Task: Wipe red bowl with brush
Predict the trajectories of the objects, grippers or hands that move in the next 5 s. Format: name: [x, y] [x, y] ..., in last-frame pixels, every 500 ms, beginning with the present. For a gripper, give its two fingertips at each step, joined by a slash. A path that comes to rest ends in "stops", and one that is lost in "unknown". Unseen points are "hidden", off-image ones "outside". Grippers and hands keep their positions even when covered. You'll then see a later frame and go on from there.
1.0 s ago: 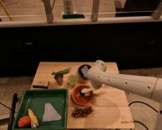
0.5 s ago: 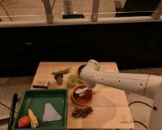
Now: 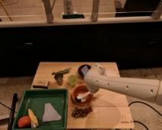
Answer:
white brush with dark bristles: [83, 96] [86, 94] [85, 92] stops
robot's right gripper: [91, 94]/[90, 92] [95, 92]/[94, 90] [92, 89]/[91, 88] stops

